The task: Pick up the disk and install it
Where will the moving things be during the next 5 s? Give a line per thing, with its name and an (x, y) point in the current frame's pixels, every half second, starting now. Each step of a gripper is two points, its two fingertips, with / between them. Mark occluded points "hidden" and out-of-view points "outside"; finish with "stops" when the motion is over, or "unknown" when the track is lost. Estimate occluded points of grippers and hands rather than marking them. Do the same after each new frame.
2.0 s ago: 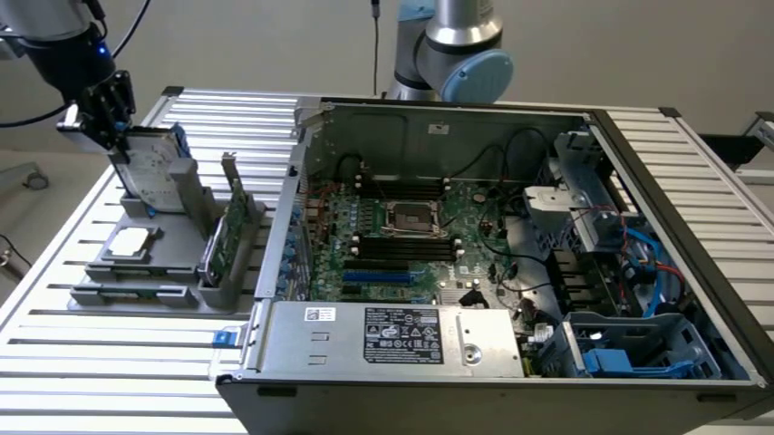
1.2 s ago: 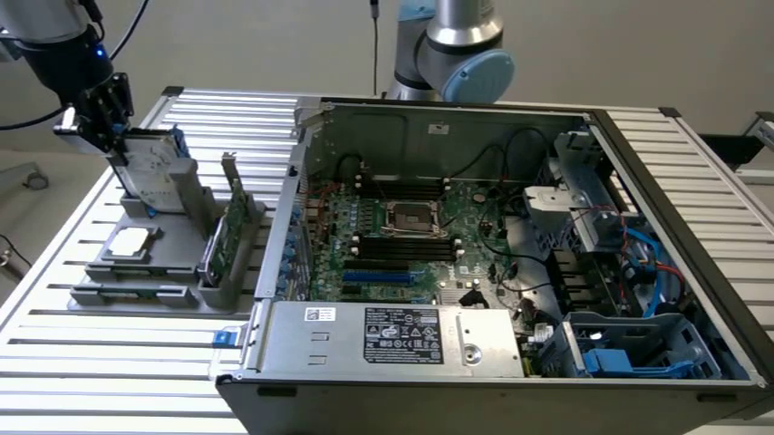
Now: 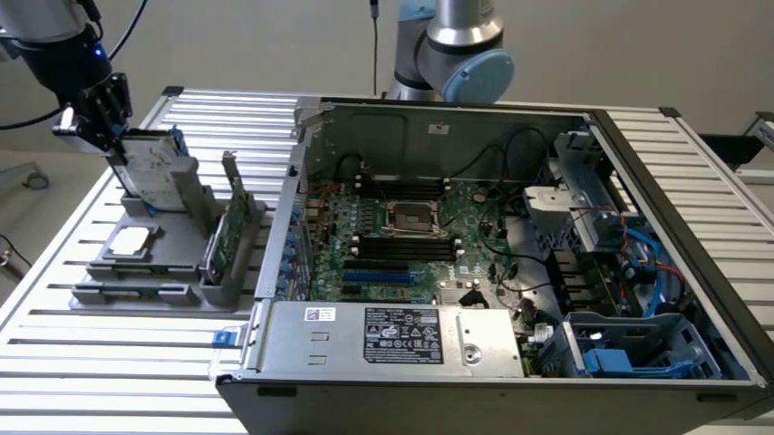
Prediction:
hard drive in blue caddy: (155, 174) (155, 174) (155, 174) (154, 173) (154, 173) (149, 159) (144, 145) (139, 132) (136, 118) (138, 104) (148, 92)
gripper: (130, 155)/(124, 167) (130, 156)/(123, 167) (130, 156)/(123, 167) (130, 156)/(123, 167) (129, 155)/(123, 166) (123, 145)/(117, 156) (116, 132)/(109, 143) (109, 118)/(102, 129) (104, 103)/(96, 114) (108, 88)/(100, 99) (113, 74)/(105, 85)

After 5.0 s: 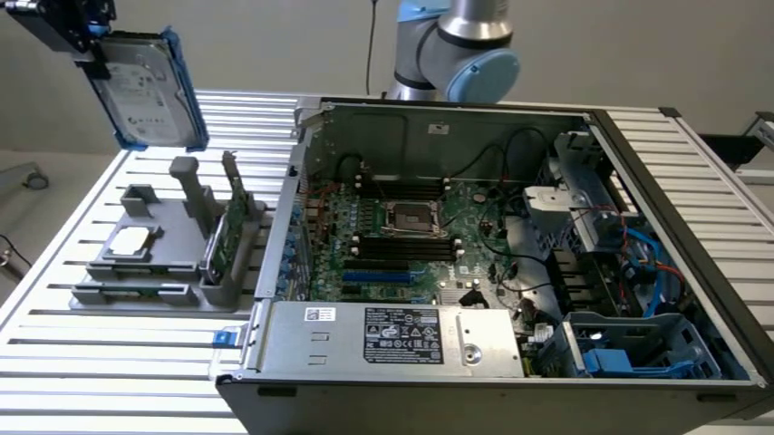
hard drive in blue caddy: (148, 92) (157, 76) (168, 63) (187, 56) (205, 50) (226, 47) (248, 47) (267, 48) (287, 49) (307, 50) (328, 51)
gripper: (113, 74)/(105, 85) (121, 59)/(112, 70) (131, 42)/(123, 53) (146, 29)/(138, 39) (166, 26)/(159, 36) (187, 26)/(181, 37) (209, 26)/(203, 37) (230, 27)/(225, 37) (252, 27)/(247, 38) (273, 28)/(269, 39) (294, 29)/(292, 40)

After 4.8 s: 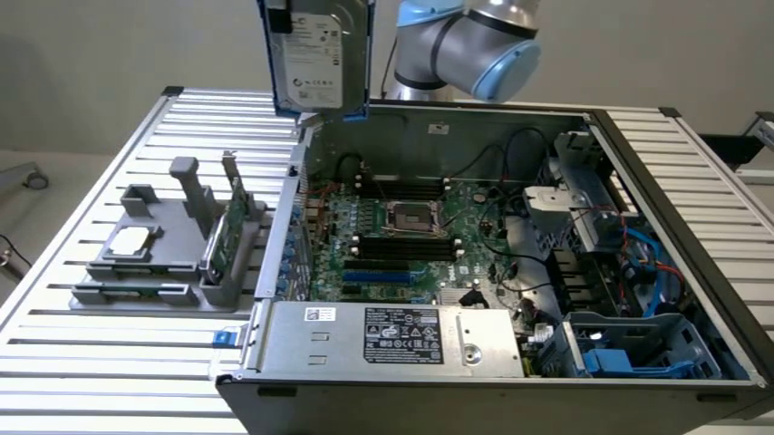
hard drive in blue caddy: (319, 51) (341, 52) (361, 55) (376, 60) (392, 66) (409, 72) (428, 78) (450, 84) (474, 93) (497, 100) (519, 108)
gripper: (286, 29)/(283, 39) (307, 29)/(304, 40) (328, 32)/(326, 43) (343, 38)/(342, 49) (357, 45)/(357, 57) (372, 52)/(372, 65) (390, 58)/(390, 72) (413, 64)/(415, 78) (438, 70)/(440, 84) (456, 78)/(459, 92) (473, 85)/(477, 101)

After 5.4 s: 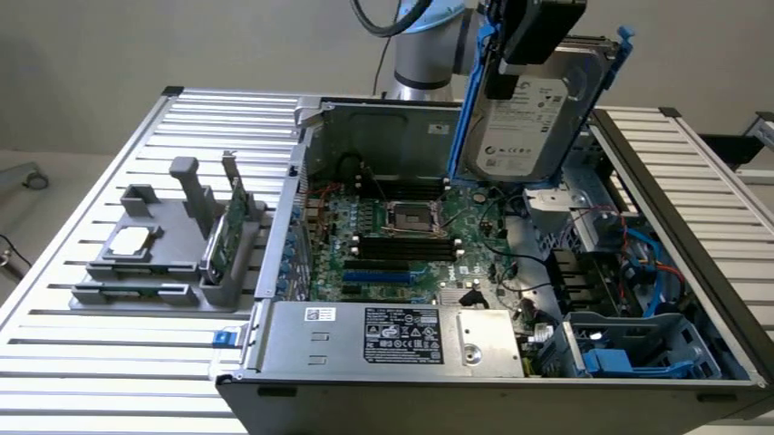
hard drive in blue caddy: (532, 112) (553, 122) (574, 130) (601, 140) (620, 150) (642, 163) (663, 177) (686, 191) (709, 205) (714, 218) (714, 232)
gripper: (488, 92)/(493, 108) (508, 100)/(514, 117) (528, 108)/(535, 126) (549, 116)/(557, 134) (570, 127)/(579, 145) (586, 140)/(597, 160) (605, 155)/(617, 176) (627, 168)/(641, 191) (655, 176)/(670, 201) (676, 194)/(693, 221) (689, 219)/(708, 249)

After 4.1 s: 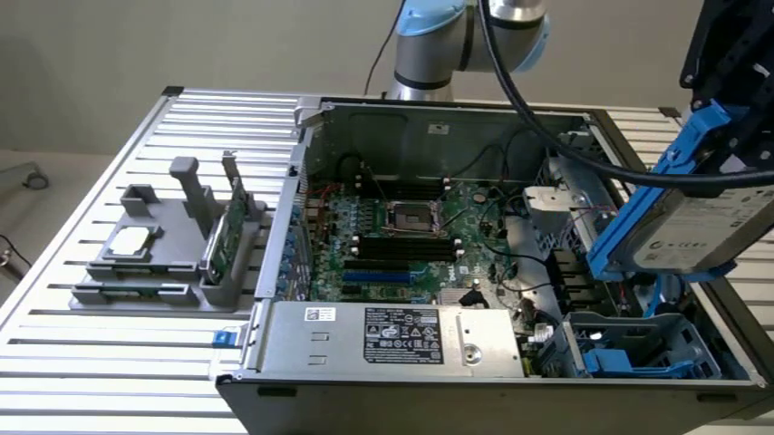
hard drive in blue caddy: (714, 208) (714, 221) (714, 234) (715, 247) (712, 252) (709, 255) (709, 255) (707, 256) (704, 259) (697, 266) (690, 273)
gripper: (661, 178)/(676, 203) (679, 199)/(697, 226) (689, 222)/(707, 251) (682, 226)/(699, 255) (672, 231)/(688, 260) (671, 232)/(687, 260) (671, 232)/(687, 260) (671, 232)/(687, 260) (669, 234)/(685, 262) (662, 241)/(677, 269) (656, 248)/(670, 276)

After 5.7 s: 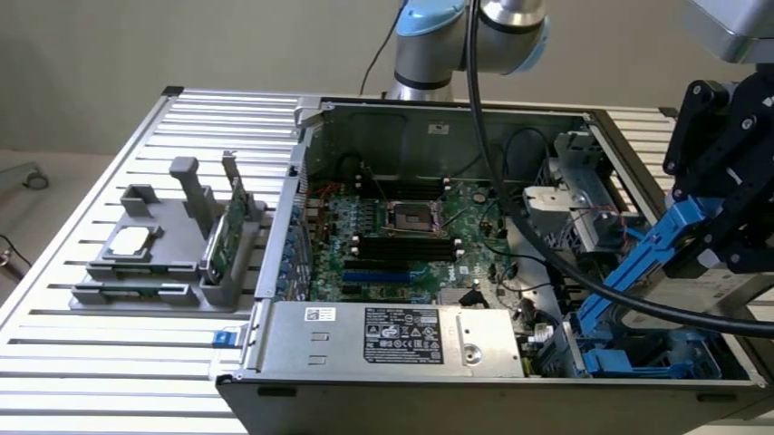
hard drive in blue caddy: (683, 279) (679, 284) (676, 288) (673, 290) (671, 291) (669, 293) (668, 294) stops
gripper: (652, 252)/(665, 280) (648, 257)/(661, 285) (644, 261)/(658, 288) (641, 264)/(655, 291) (639, 265)/(653, 293) (638, 267)/(652, 294) (637, 267)/(651, 294) (635, 268)/(649, 295) (635, 269)/(649, 296) stops

